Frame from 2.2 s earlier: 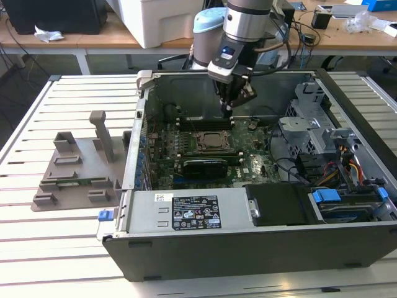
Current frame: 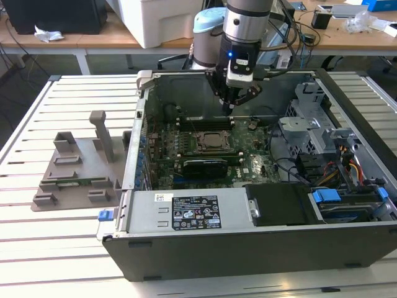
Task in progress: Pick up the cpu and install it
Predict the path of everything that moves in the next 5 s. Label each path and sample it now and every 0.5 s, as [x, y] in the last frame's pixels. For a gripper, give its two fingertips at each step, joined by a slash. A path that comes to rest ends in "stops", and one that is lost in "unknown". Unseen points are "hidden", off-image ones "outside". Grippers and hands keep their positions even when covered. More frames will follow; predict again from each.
gripper: [226, 114]/[225, 114] [226, 115]/[226, 115] [226, 115]/[226, 115] [227, 115]/[226, 115] [227, 116]/[227, 116] [227, 116]/[227, 116] [227, 115]/[227, 115] [227, 114]/[227, 114] [227, 113]/[227, 113] [218, 113]/[218, 113] [203, 113]/[203, 113]

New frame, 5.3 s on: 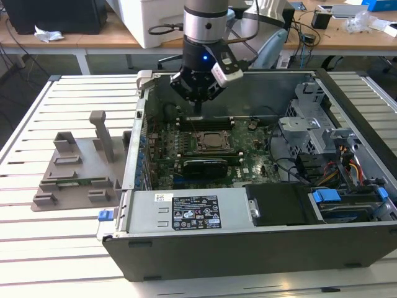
thin metal CPU socket lever: [192, 125] [196, 125] [200, 125] [204, 126] [208, 126] stops
gripper: [195, 113]/[195, 113] [182, 112]/[181, 112] [180, 113]/[180, 113] [191, 113]/[191, 113] [200, 113]/[200, 113] [202, 115]/[202, 115] [202, 119]/[202, 119] [203, 122]/[203, 122] [204, 123]/[204, 123] [206, 123]/[206, 123] [210, 124]/[210, 124]

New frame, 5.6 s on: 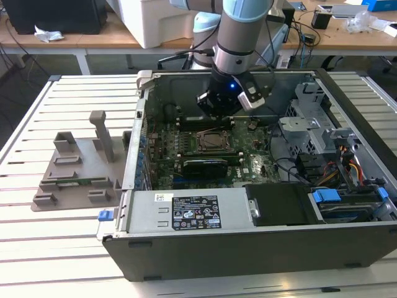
gripper: [216, 126]/[216, 126] [217, 128]/[217, 128] [218, 131]/[217, 131] [218, 128]/[218, 128] [219, 131]/[219, 131] [220, 135]/[220, 135] [221, 124]/[221, 124] [222, 119]/[222, 119] [222, 119]/[222, 119] [222, 118]/[222, 118] [223, 126]/[223, 126]

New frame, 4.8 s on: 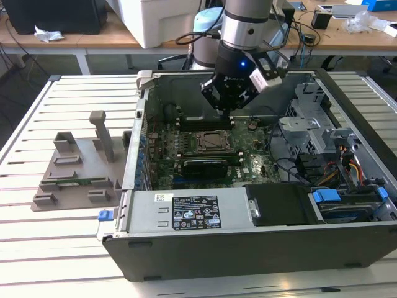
gripper: [223, 122]/[223, 122] [222, 125]/[222, 125] [222, 125]/[222, 125] [219, 134]/[219, 134] [214, 142]/[213, 142] [209, 147]/[208, 147] [202, 151]/[201, 151] [197, 152]/[196, 152] [196, 152]/[195, 152] stops

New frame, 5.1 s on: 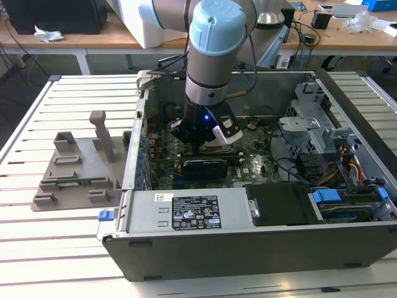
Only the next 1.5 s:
gripper: [195, 148]/[195, 148] [197, 145]/[197, 145] [211, 138]/[211, 138] [214, 140]/[214, 140]

